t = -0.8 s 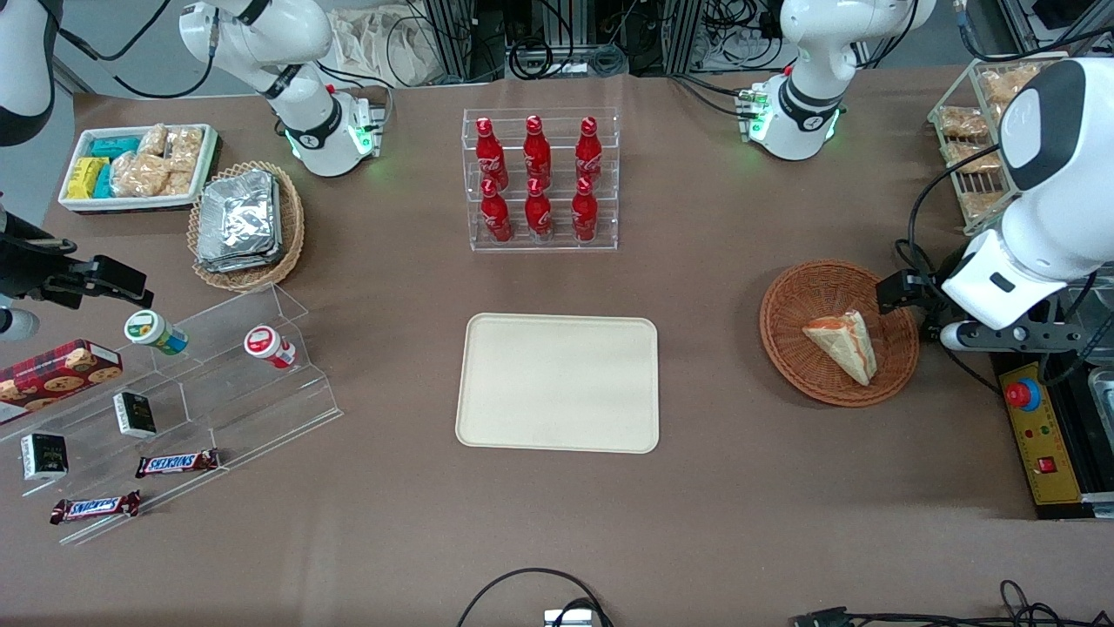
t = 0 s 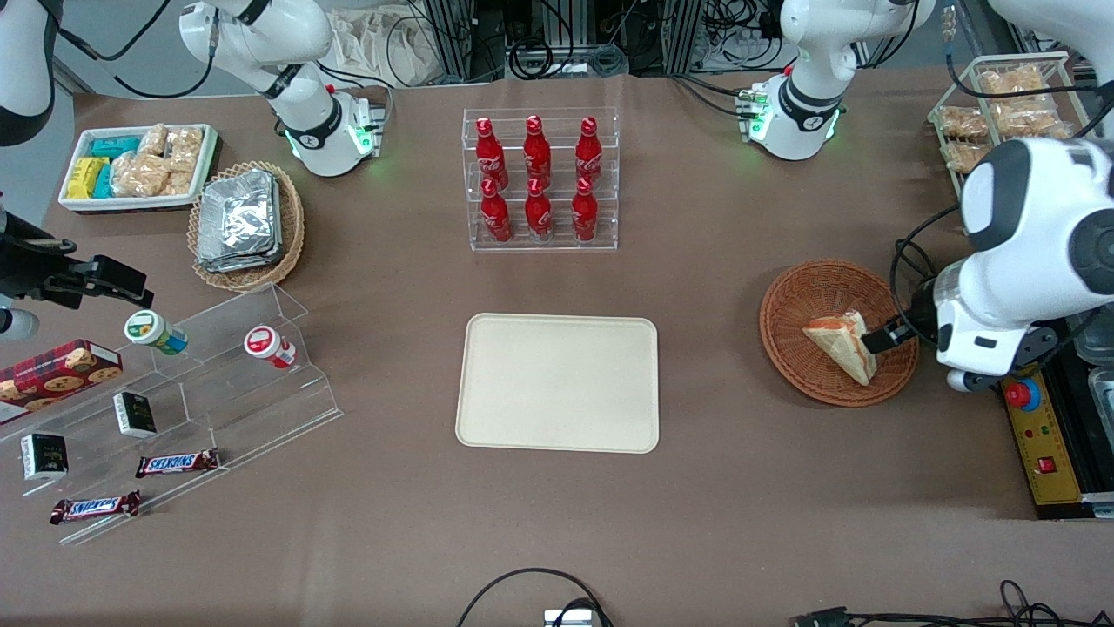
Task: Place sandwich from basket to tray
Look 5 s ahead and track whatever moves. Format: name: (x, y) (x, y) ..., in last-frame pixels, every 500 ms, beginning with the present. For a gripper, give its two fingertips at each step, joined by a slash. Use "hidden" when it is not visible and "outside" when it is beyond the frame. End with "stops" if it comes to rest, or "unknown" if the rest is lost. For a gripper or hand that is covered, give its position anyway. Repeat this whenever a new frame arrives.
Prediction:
triangular sandwich: (844, 343) (844, 343) (844, 343) (844, 343) (853, 340) (833, 319) (752, 308) (652, 356) (636, 370) (626, 381) (625, 381)
gripper: (869, 340)/(918, 310) (846, 346)/(880, 314) (846, 337)/(877, 305) (836, 335)/(863, 303) (844, 328)/(855, 315) (844, 306)/(854, 299) (743, 264)/(755, 260) (656, 321)/(667, 318) (641, 343)/(649, 341) (622, 359)/(640, 355) (613, 354)/(661, 344)

